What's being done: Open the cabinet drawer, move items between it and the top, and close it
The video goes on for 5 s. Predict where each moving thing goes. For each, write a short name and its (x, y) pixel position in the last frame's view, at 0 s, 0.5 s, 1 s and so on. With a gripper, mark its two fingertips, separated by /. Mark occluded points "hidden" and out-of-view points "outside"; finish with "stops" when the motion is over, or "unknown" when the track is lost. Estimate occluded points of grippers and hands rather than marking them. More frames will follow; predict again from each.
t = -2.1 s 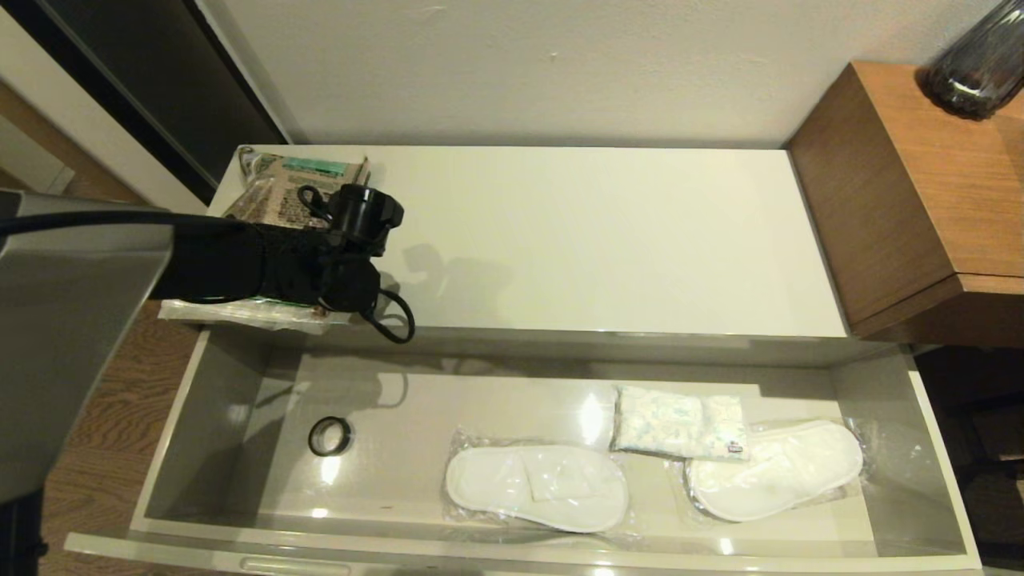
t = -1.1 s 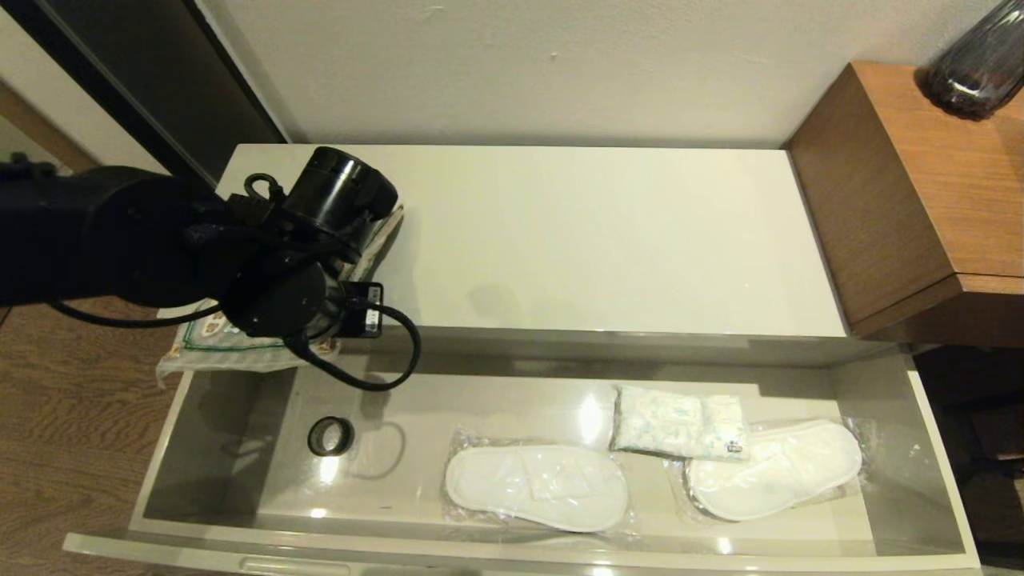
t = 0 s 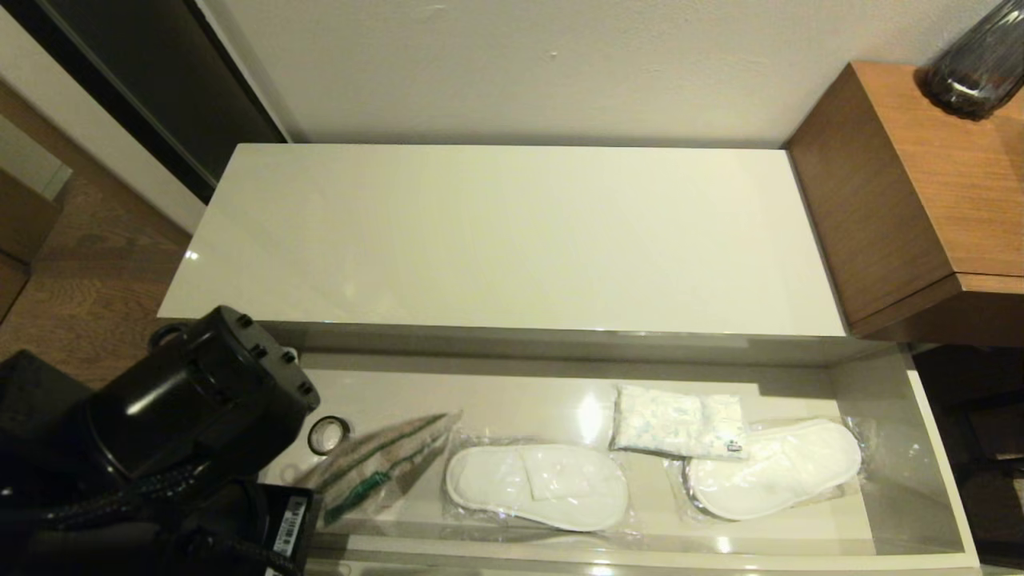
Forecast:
green-labelled drink powder bag: (333, 499) (385, 470) (438, 441) (459, 429) (459, 429) (459, 429) (459, 429) (462, 396) hidden hidden hidden
white tissue pack: (678, 424) (678, 424) (678, 424) (678, 424) (678, 424) (678, 424) (678, 424) (673, 393) hidden hidden hidden
white cabinet drawer: (550, 458) (550, 458) (550, 458) (550, 458) (550, 458) (550, 458) (550, 458) (553, 428) (554, 377) (554, 362) (554, 360)
robot's left gripper: (277, 544)/(284, 545) (365, 454)/(369, 454) (370, 430)/(373, 430) (303, 475)/(308, 474) (239, 554)/(244, 553) outside outside (292, 547)/(296, 546) (306, 401)/(309, 400) (240, 364)/(244, 362) outside

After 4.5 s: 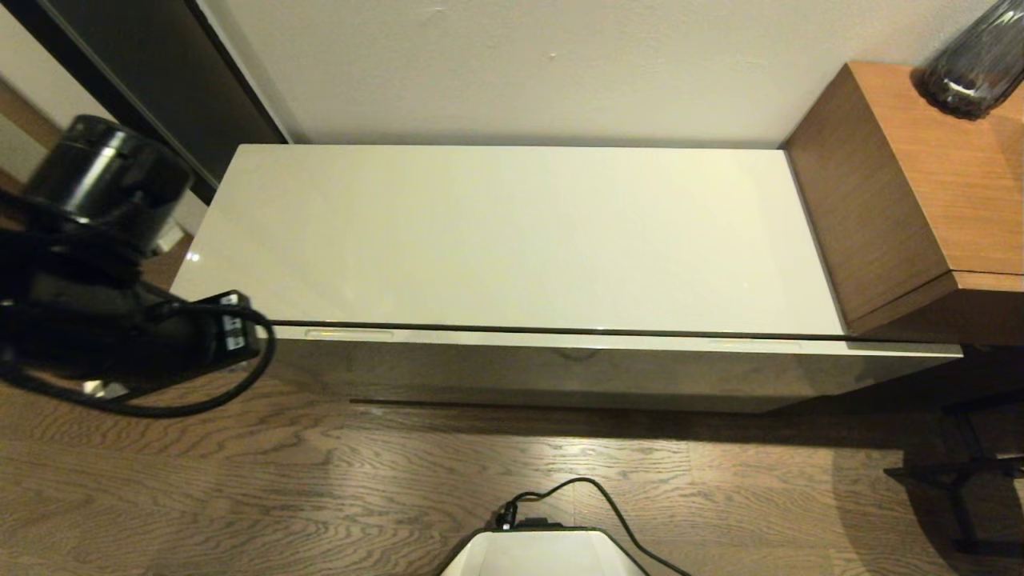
robot's left gripper: (227, 369)/(232, 367) outside outside outside outside outside stops
robot's right gripper: outside outside outside outside outside outside outside outside outside outside (900, 351)/(902, 351)

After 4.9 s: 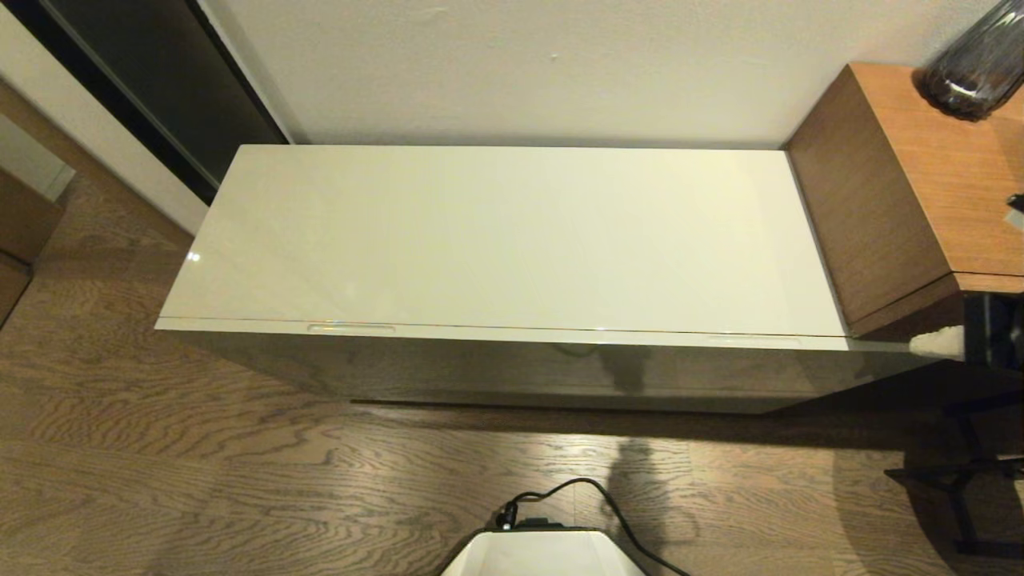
green-labelled drink powder bag: hidden hidden hidden hidden hidden (469, 317) (460, 428) (459, 441) stops
white cabinet drawer: (554, 360) (554, 360) (554, 360) (554, 360) (554, 360) (554, 376) (551, 452) stops
robot's right gripper: (918, 350)/(921, 350) (822, 355)/(825, 356) (780, 350)/(782, 351) (764, 342)/(765, 343) (755, 348)/(757, 348) (775, 418)/(777, 419) (852, 487)/(855, 488) (892, 489)/(895, 490) (934, 510)/(938, 510) (832, 379)/(835, 378) (806, 412)/(808, 411)

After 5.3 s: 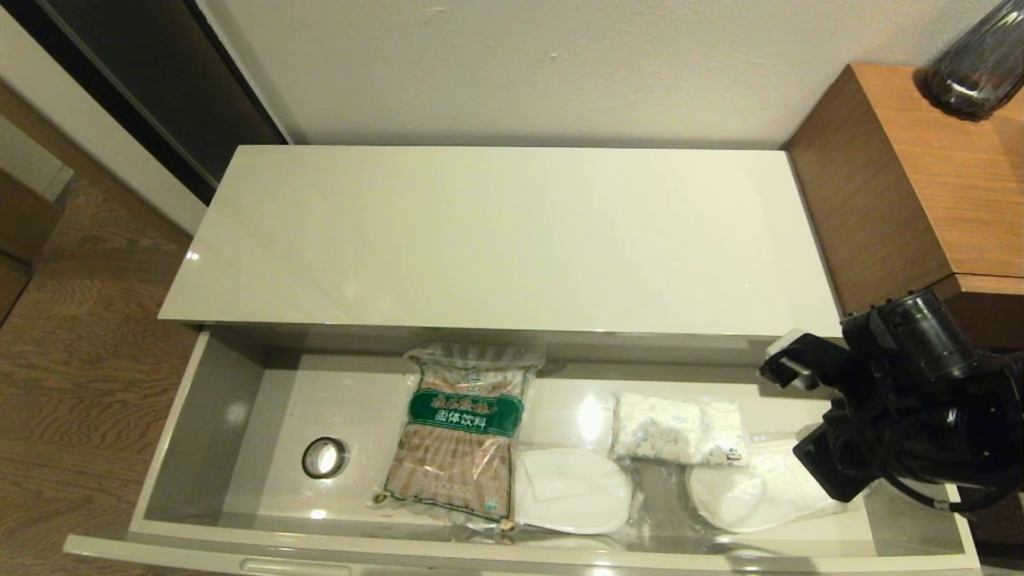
white tissue pack: (680, 430) (680, 430) (680, 430) (680, 430) (680, 430) (680, 430) (680, 430) (684, 424) (716, 420) (767, 398) (810, 321)
robot's right gripper: (806, 437)/(808, 435) (774, 510)/(797, 474) (727, 486)/(761, 428) (701, 481)/(737, 423) (663, 472)/(701, 421) (652, 464)/(692, 417) (657, 451)/(690, 414) (674, 434)/(684, 423) (700, 430)/(711, 417) (751, 433)/(763, 416) (786, 326)/(804, 312)

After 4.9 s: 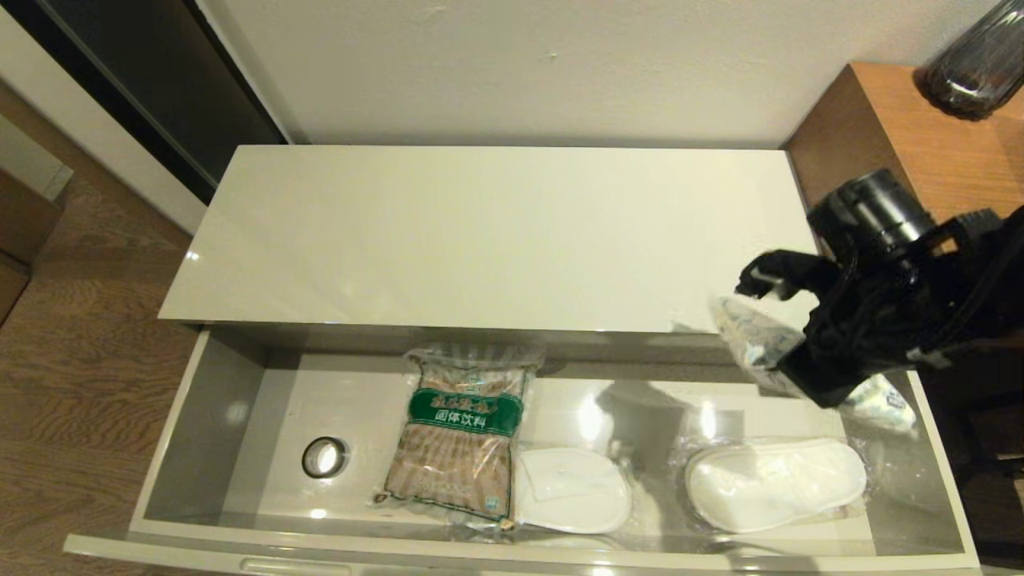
green-labelled drink powder bag: (459, 437) (459, 437) (459, 437) (459, 437) (459, 437) (459, 437) (459, 437) (459, 437) (460, 430) (462, 384) hidden
white tissue pack: (813, 366) (789, 265) (765, 258) stops
white cabinet drawer: (550, 458) (550, 458) (550, 458) (550, 458) (550, 458) (550, 458) (550, 458) (550, 458) (550, 452) (551, 413) (554, 363)
robot's right gripper: (787, 375)/(802, 359) (773, 241)/(800, 227) (759, 271)/(815, 244) (811, 354)/(881, 325) (896, 531)/(899, 530) outside outside outside outside (736, 491)/(739, 491) (741, 391)/(744, 392)

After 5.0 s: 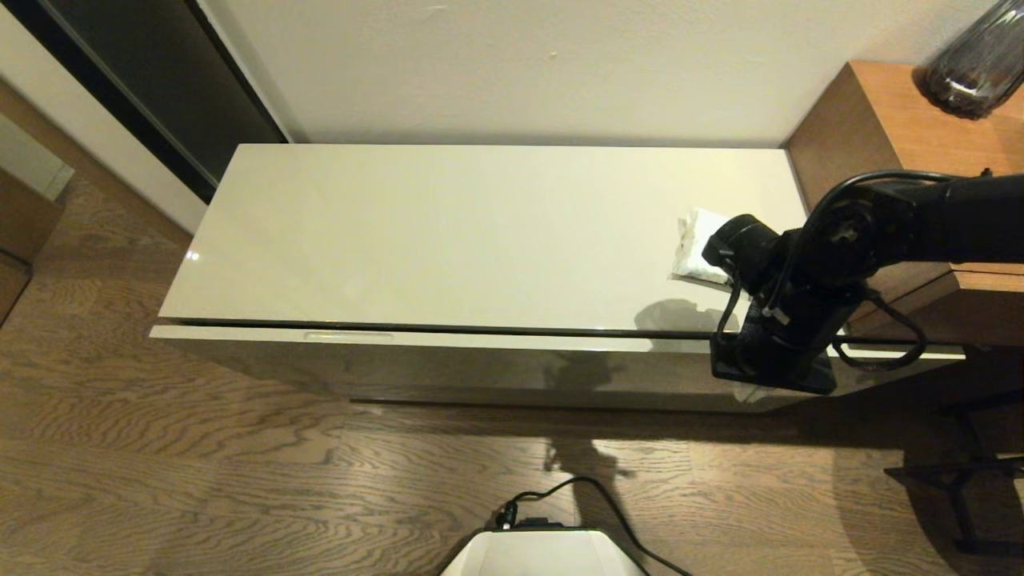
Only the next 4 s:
robot's right gripper: (741, 391)/(744, 392) (808, 421)/(811, 421) (972, 409)/(977, 410) outside outside outside outside outside outside

